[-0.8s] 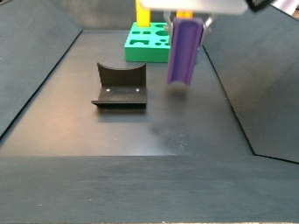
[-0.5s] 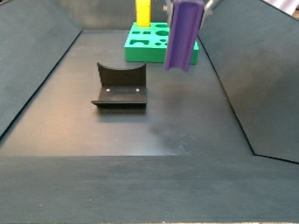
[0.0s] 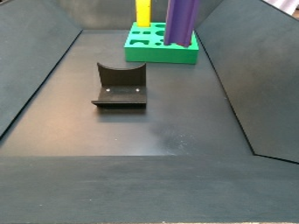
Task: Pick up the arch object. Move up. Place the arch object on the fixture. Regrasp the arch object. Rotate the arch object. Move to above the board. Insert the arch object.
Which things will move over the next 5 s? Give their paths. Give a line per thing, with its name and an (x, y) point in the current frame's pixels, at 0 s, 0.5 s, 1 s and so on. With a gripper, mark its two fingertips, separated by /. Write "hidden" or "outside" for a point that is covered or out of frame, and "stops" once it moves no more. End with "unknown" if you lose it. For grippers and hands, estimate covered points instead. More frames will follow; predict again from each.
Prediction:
purple arch block: (182, 13) (180, 5) hidden hidden hidden (159, 3) (157, 6) (155, 10) (153, 15) (149, 19) (144, 21)
gripper: outside outside outside outside outside outside outside outside (144, 0)/(157, 0) (141, 6)/(154, 6) (137, 6)/(150, 6)

